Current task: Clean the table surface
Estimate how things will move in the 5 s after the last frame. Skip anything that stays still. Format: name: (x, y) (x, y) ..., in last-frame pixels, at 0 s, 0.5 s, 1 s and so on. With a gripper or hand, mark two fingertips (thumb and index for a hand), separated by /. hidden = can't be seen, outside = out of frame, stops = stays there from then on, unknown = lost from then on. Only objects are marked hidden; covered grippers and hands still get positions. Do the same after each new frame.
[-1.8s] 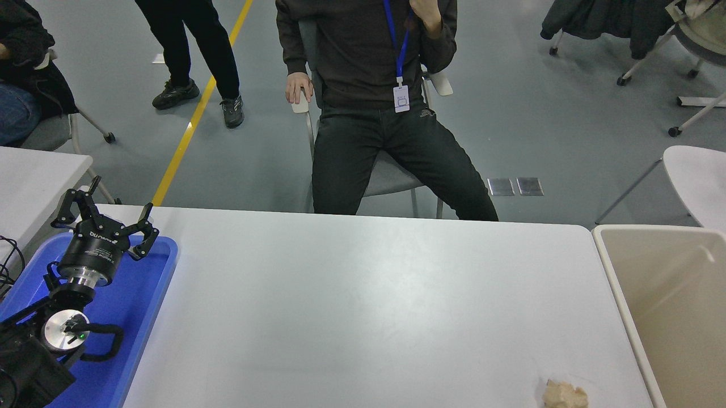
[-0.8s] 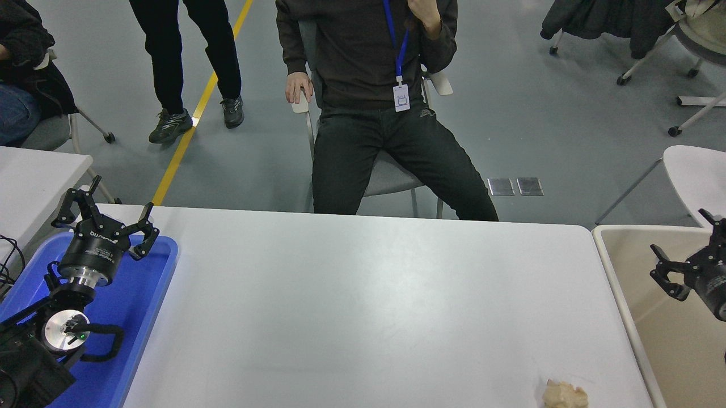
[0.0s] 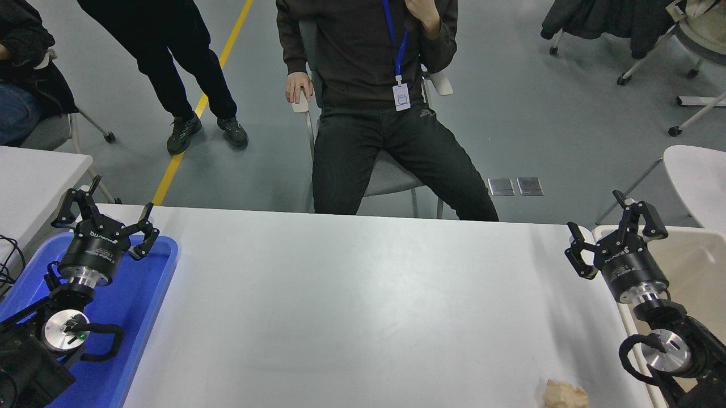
right gripper: (571, 223)/(616, 192) (563, 224)/(607, 192) (564, 233)/(600, 194) (555, 249)/(576, 203) (537, 290)/(533, 249) (529, 322)/(505, 300) (504, 325)/(499, 323) (522, 353)/(546, 340) (534, 384)/(572, 364) (540, 403)/(578, 384) (542, 405)/(580, 383)

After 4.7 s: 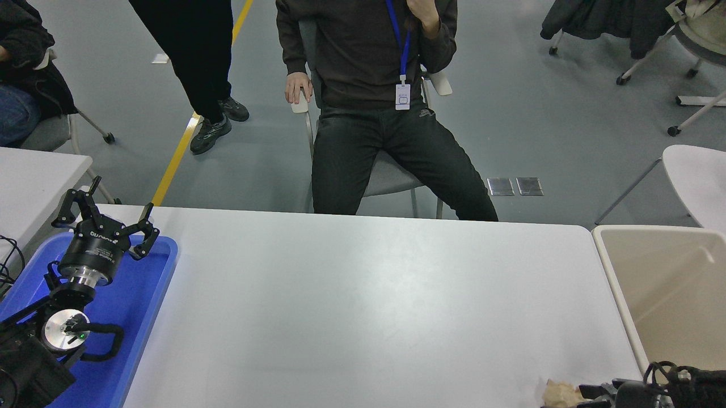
crumpled brown paper: (565, 398) (565, 398) (564, 398) (563, 398) (562, 398) (561, 399) (561, 398) (563, 394) (563, 378) (564, 353) (583, 306)
right gripper: (542, 407)/(580, 390) (542, 404)/(580, 383) (543, 404)/(580, 387) (547, 407)/(581, 396) (548, 407)/(582, 398) (550, 407)/(580, 400) (554, 407)/(577, 400) (553, 407)/(574, 396) (544, 396)/(570, 379) (541, 369)/(564, 353) (558, 323)/(573, 308)
left hand: (310, 100)/(297, 103) (310, 100)/(297, 103) (310, 100)/(297, 103) (310, 100)/(297, 103) (310, 100)/(297, 103) (311, 101)/(299, 104) (317, 105)/(307, 110) (327, 112)/(317, 118) (331, 114)/(319, 120) (327, 111)/(316, 117) (314, 100)/(302, 104)
right hand: (410, 0)/(416, 0) (410, 0)/(416, 0) (410, 0)/(416, 0) (410, 0)/(417, 0) (411, 0)/(418, 0) (415, 18)/(421, 17) (423, 96)/(429, 100) (436, 129)/(441, 132) (437, 129)/(443, 133) (429, 126)/(434, 132) (402, 125)/(408, 128)

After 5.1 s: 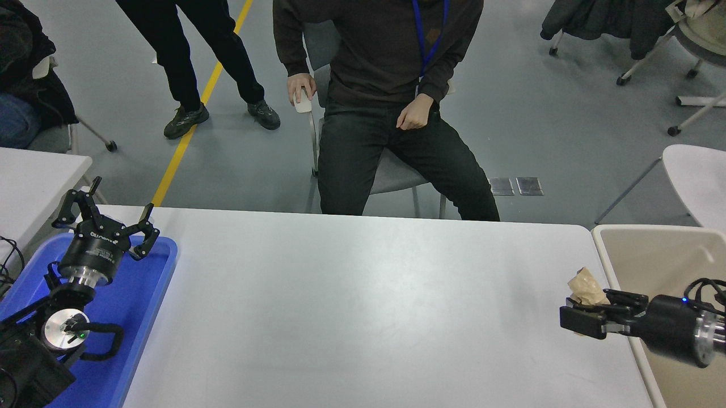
crumpled brown paper: (586, 298) (633, 236) (702, 194) hidden hidden hidden (720, 315) (722, 311) hidden hidden hidden
right gripper: (561, 315)/(575, 300) (602, 240)/(616, 235) (670, 187)/(683, 186) outside outside outside (712, 283)/(725, 280) (718, 286)/(725, 282) outside outside outside

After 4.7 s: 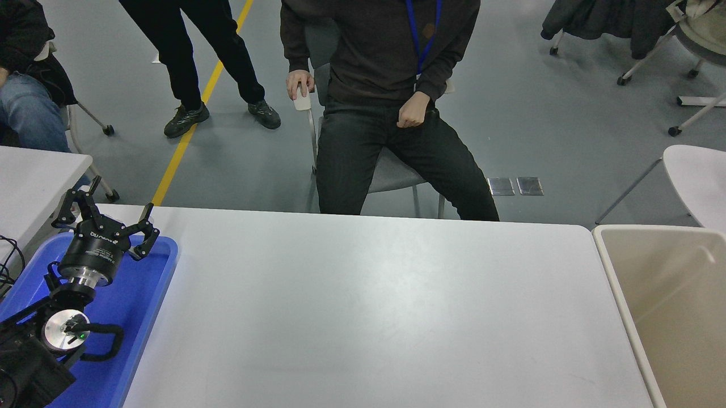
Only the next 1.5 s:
right gripper: outside (715, 232)/(725, 204) (672, 216)/(709, 185) (613, 211)/(665, 180)
left hand: (312, 91)/(304, 95) (313, 92)/(305, 98) (321, 103)/(314, 109) (341, 122)/(337, 130)
right hand: (398, 122)/(404, 125) (401, 123)/(406, 125) (415, 124)/(420, 126) (433, 123)/(438, 126)

